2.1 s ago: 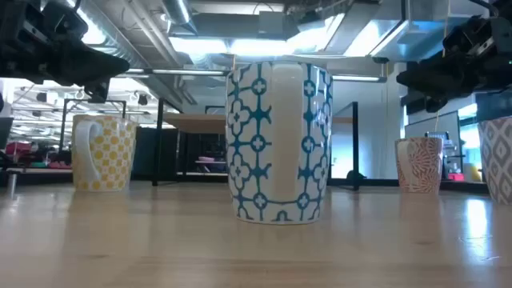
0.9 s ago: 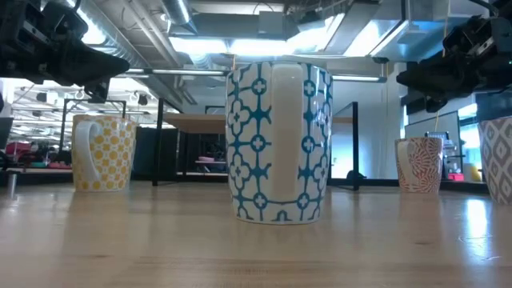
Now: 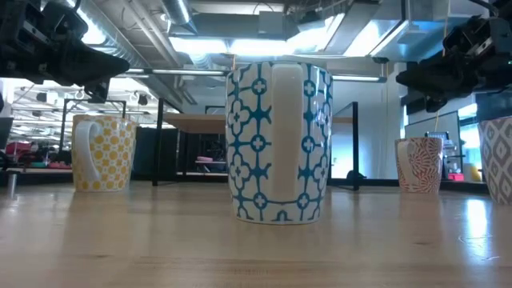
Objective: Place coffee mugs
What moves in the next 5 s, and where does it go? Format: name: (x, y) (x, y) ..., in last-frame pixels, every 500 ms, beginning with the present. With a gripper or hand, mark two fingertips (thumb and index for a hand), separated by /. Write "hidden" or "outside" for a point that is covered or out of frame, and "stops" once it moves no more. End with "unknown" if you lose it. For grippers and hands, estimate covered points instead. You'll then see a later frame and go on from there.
white mug with blue pattern: (279, 142) (279, 142) (279, 142) (279, 142) (279, 142) (279, 142) (279, 142) (276, 141) (271, 140) stops
robot's left gripper: (127, 67)/(126, 66) (128, 62)/(127, 62) (136, 61)/(136, 60) (137, 61)/(137, 61) (137, 60)/(137, 59) (140, 71)/(139, 70) stops
robot's right gripper: (398, 82)/(397, 83) (399, 50)/(398, 53) (392, 59)/(392, 62) (352, 23)/(352, 26) (318, 15)/(318, 18) (301, 36)/(301, 41) (291, 78)/(295, 95) (266, 135)/(272, 147) (239, 151)/(248, 159) (229, 155)/(241, 161) (229, 152)/(239, 157)

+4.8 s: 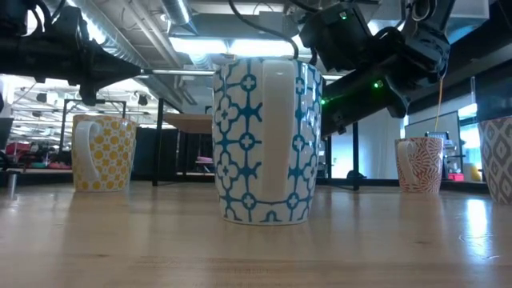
robot's left gripper: (140, 70)/(140, 70) (140, 70)/(140, 70) (140, 71)/(140, 70) (140, 71)/(140, 70) (140, 70)/(140, 69) (145, 81)/(145, 80) (176, 103)/(176, 102) (204, 138)/(204, 138) (228, 151)/(229, 151) (224, 154)/(224, 154) (236, 143)/(236, 143)
robot's right gripper: (228, 153)/(240, 159) (233, 155)/(237, 157) (234, 156)/(234, 156) (232, 156)/(236, 158) (223, 158)/(236, 162) (215, 147)/(228, 150) stops

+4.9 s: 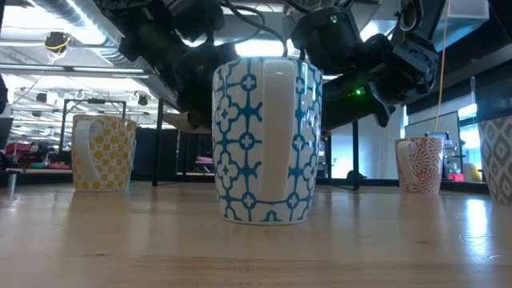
white mug with blue pattern: (267, 139) (267, 139) (267, 139) (275, 138) (281, 137) stops
pink mug: hidden hidden hidden hidden (239, 125) (286, 64) (307, 46) hidden hidden hidden hidden
robot's left gripper: (238, 142)/(238, 141) (228, 102)/(228, 101) (220, 75)/(220, 74) (217, 70)/(217, 69) (196, 31)/(196, 30) (191, 20)/(191, 19) (193, 29)/(193, 29) stops
robot's right gripper: (215, 148)/(228, 152) (215, 151)/(228, 154) (197, 154)/(210, 157) (198, 154)/(200, 154) (209, 106)/(209, 107) (268, 16)/(268, 17) (296, 29)/(296, 30) (294, 68)/(294, 68) (299, 84)/(299, 85) (300, 95)/(300, 96) (300, 97)/(301, 98)

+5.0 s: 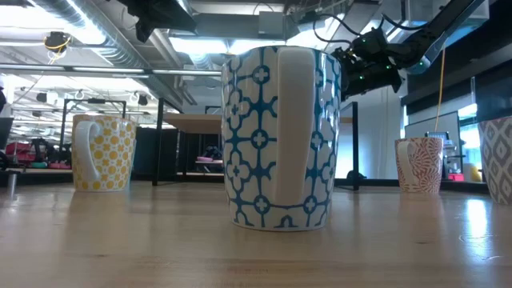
robot's left gripper: (196, 28)/(196, 28) (196, 28)/(196, 28) (196, 28)/(196, 28) (196, 28)/(196, 27) (196, 28)/(196, 27) (193, 36)/(196, 25) (186, 7)/outside outside (129, 36)/(125, 14) (106, 82)/(112, 80) (118, 113)/(124, 112)
robot's right gripper: (300, 97)/(301, 98) (301, 99)/(302, 101) (307, 102)/(309, 105) (316, 101)/(318, 103) (327, 65)/(328, 69) (318, 17)/(315, 26) outside outside outside outside/(312, 18) (327, 19)/(332, 42)

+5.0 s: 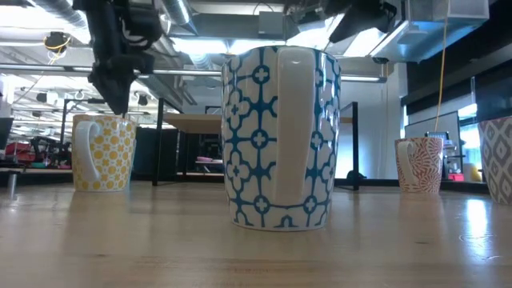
light blue mug: (114, 158) (114, 158) (114, 158) hidden (110, 103) (137, 64) (170, 52) (195, 101) (203, 145) (206, 158) (208, 158)
hand on the left: outside outside outside outside outside outside outside outside (60, 161)/(58, 167) (95, 172)/(90, 176) (151, 176)/(146, 182)
hand on the right: outside outside outside outside outside outside outside (38, 167)/(42, 172) outside (138, 169)/(142, 174) outside
robot's left gripper: (118, 113)/(124, 112) (117, 134)/(122, 133) (117, 147)/(122, 147) (115, 154)/(116, 154) (117, 103)/(118, 103) (139, 40)/(139, 39) (182, 31)/(182, 30) (212, 94)/(212, 93) (225, 147)/(226, 147) (224, 155)/(232, 154) (216, 89)/(223, 82)
robot's right gripper: (327, 19)/(332, 42) (328, 22)/(332, 43) (327, 23)/(331, 43) (327, 23)/(331, 43) (326, 24)/(330, 43) (324, 22)/(329, 42) (313, 17)/(318, 43) (341, 88)/(342, 100) (352, 119)/(350, 123) (355, 123)/(351, 125) (342, 109)/(341, 114)

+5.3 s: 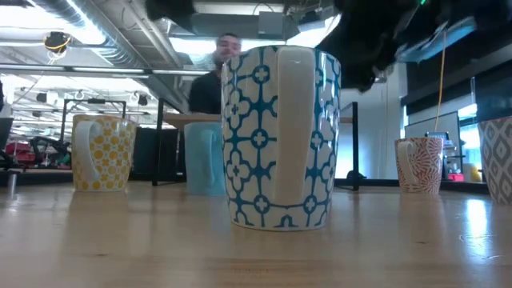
light blue mug: (208, 158) (208, 158) (208, 158) (208, 158) (209, 159) (213, 160) (210, 160) (209, 160) (207, 144) (232, 83) (250, 46)
hand on the right: outside outside outside outside outside outside outside (372, 179)/(374, 186) (358, 165)/(362, 172) (343, 148)/(349, 155) outside
robot's left gripper: (188, 29)/(189, 18) (124, 23)/(119, 11) (117, 26)/(112, 14) (118, 26)/(113, 14) (118, 25)/(113, 14) (118, 25)/(114, 14) (119, 26)/(114, 14) (119, 26)/(114, 14) (119, 26)/(115, 14) (120, 15)/(116, 2) outside
robot's right gripper: (293, 78)/(297, 94) (234, 115)/(246, 129) (191, 125)/(213, 138) (184, 145)/(209, 156) (173, 148)/(196, 157) (206, 163)/(229, 165) (213, 148)/(227, 151) (221, 152)/(224, 153) (223, 134)/(226, 134) (254, 59)/(256, 61) (264, 39)/(266, 40)

